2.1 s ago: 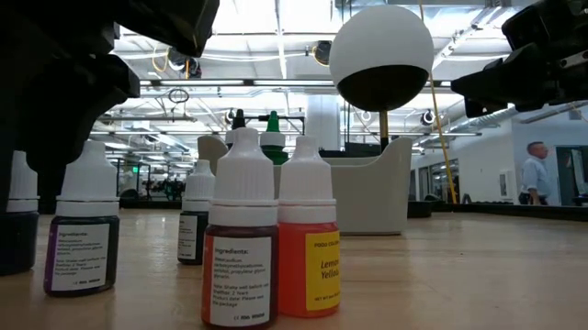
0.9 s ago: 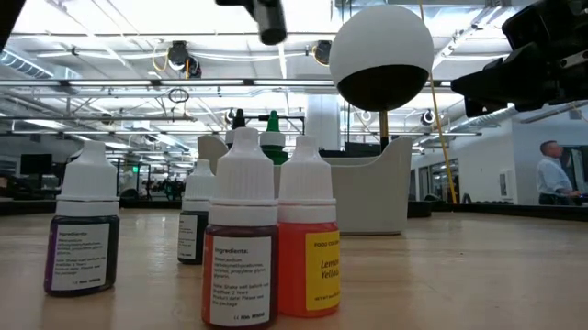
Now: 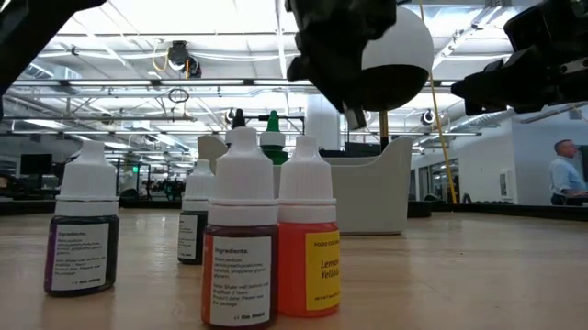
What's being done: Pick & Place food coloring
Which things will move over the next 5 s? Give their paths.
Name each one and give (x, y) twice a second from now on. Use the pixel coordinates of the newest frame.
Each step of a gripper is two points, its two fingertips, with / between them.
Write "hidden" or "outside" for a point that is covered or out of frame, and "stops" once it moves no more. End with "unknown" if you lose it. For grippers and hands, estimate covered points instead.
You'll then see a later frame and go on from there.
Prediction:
dark food coloring bottle: (198, 215) (198, 215) (198, 215) (198, 215) (198, 215) (198, 215) (198, 215) (198, 215) (198, 215) (199, 215) (190, 160)
robot's left gripper: (355, 118)/(360, 115) (345, 185)/(350, 185) (343, 200)/(348, 201) (343, 197)/(354, 201) (313, 68)/(326, 51) outside (191, 102)/(170, 71) (213, 183)/(189, 187) (203, 205)/(175, 218) (200, 207)/(185, 214) (172, 177)/(164, 175)

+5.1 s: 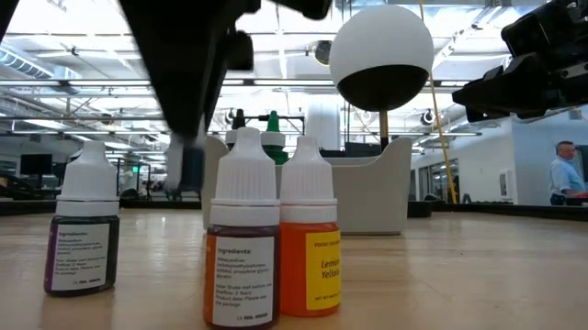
dark food coloring bottle: (187, 147) (237, 24) (306, 77) hidden hidden hidden hidden hidden hidden hidden hidden
robot's left gripper: (181, 143)/(173, 139) (244, 27)/(245, 19) (337, 70)/(341, 65) (337, 137)/(341, 135) (322, 177)/(325, 178) (318, 200)/(321, 202) (317, 203)/(321, 205) (306, 142)/(317, 138) (196, 12)/outside (161, 26)/outside (119, 198)/(75, 167)

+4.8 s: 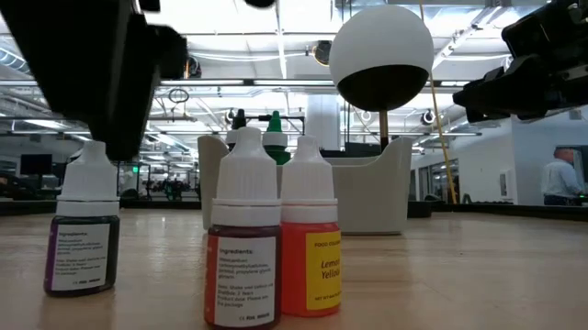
purple food coloring bottle: (85, 224) (85, 224) (85, 224) (78, 222) (136, 198) (239, 159) (322, 127) hidden hidden hidden hidden
robot's left gripper: (125, 163)/(84, 118) (104, 219)/(52, 203) (114, 218)/(63, 204) (102, 215)/(77, 209) (91, 202)/(71, 197) (333, 45)/(335, 34) (326, 140)/(329, 138) (334, 162)/(337, 161) (327, 191)/(330, 191) (339, 183)/(350, 177) (343, 3)/outside

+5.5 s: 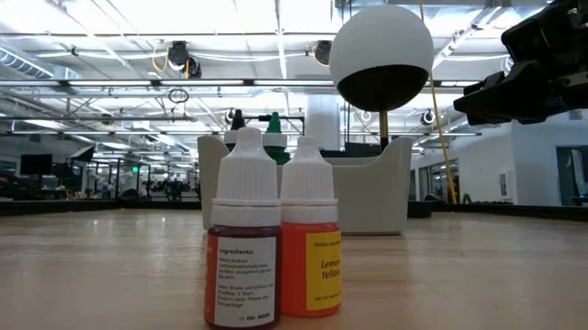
robot's left gripper: outside outside outside outside outside outside outside outside (40, 140)/(37, 140) (134, 47)/(134, 47) (181, 108)/(181, 107)
robot's right gripper: (454, 99)/(454, 99) (454, 102)/(454, 102) (455, 105)/(455, 105) (455, 105)/(455, 105) (455, 105)/(455, 105) (455, 105)/(455, 105) (455, 105)/(455, 105) (455, 105)/(455, 105) (455, 105)/(455, 105) (454, 100)/(454, 100) (451, 87)/(451, 87)

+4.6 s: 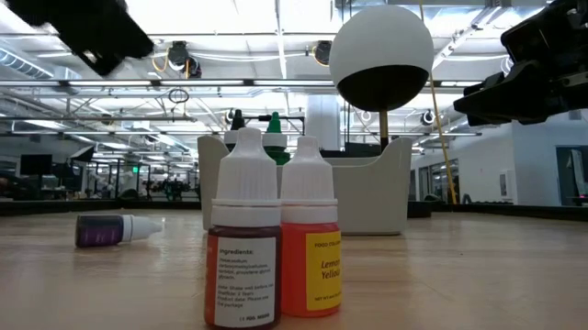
lemon yellow food coloring bottle: (308, 232) (308, 232) (308, 232) (308, 232) (308, 232) (308, 232) (308, 232) (308, 232) (308, 232) (322, 233) (324, 135)
robot's left gripper: (158, 49)/(158, 48) (177, 111)/(177, 111) (182, 110)/(182, 110) (189, 130)/(186, 130) (187, 137)/(184, 137) (187, 137)/(184, 137) (186, 139)/(184, 138) stops
robot's right gripper: (454, 100)/(454, 100) (451, 86)/(451, 86) (439, 54)/(439, 54) (375, 4)/(375, 4) (281, 63)/(279, 64) (335, 23)/(280, 72) (304, 102)/(259, 123) (346, 215)/(291, 203) (311, 184)/(267, 182) (303, 218)/(276, 211) (304, 197)/(287, 196)

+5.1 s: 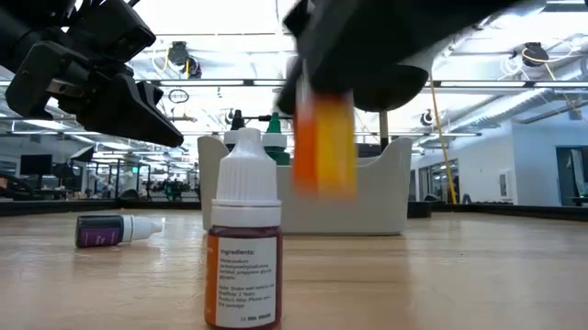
lemon yellow food coloring bottle: (324, 115) (306, 42) (308, 147) hidden hidden hidden hidden hidden hidden hidden hidden
robot's left gripper: (185, 141)/(182, 141) (188, 142)/(185, 142) (184, 152)/(182, 152) (185, 152)/(183, 152) (190, 153)/(188, 153) (191, 154)/(190, 154) (191, 154)/(190, 154) (191, 154)/(190, 154) (192, 153)/(190, 154) (194, 150)/(192, 150) (200, 139)/(198, 140)
robot's right gripper: (305, 116)/(289, 124) (296, 35)/(295, 38) (299, 139)/(298, 138) (304, 165)/(305, 163) (304, 175)/(304, 174) (306, 178)/(306, 177) (312, 185)/(311, 184) (305, 181)/(305, 179) (304, 82)/(302, 84) outside (241, 30)/(241, 30)

